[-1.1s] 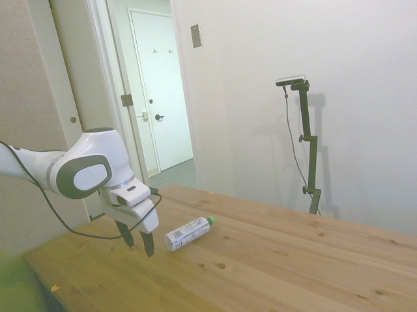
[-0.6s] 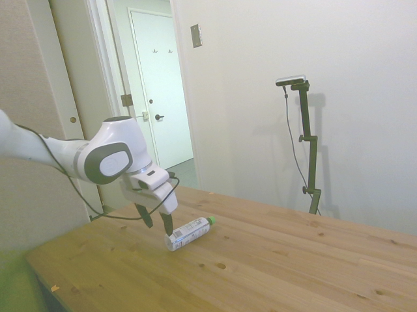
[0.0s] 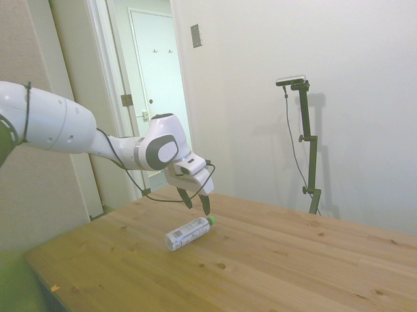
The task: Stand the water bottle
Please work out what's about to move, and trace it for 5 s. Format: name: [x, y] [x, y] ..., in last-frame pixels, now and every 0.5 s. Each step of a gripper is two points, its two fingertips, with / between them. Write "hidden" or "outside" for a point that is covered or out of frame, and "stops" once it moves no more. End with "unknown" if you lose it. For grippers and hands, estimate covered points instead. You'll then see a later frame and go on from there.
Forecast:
white water bottle with green cap: [189, 233] [189, 233] [189, 233] [189, 233] [189, 233] [191, 231] [198, 220] [205, 214] [209, 219] [211, 220] [211, 222]
gripper: [207, 211]/[192, 206] [213, 217]/[199, 211] [218, 227]/[205, 219] [218, 226]/[205, 219] [215, 225]/[205, 219] [216, 219]/[212, 217] [216, 193]/[212, 191] [207, 185]/[203, 185] [210, 192]/[206, 191] [211, 195]/[207, 193] [213, 196]/[209, 194]

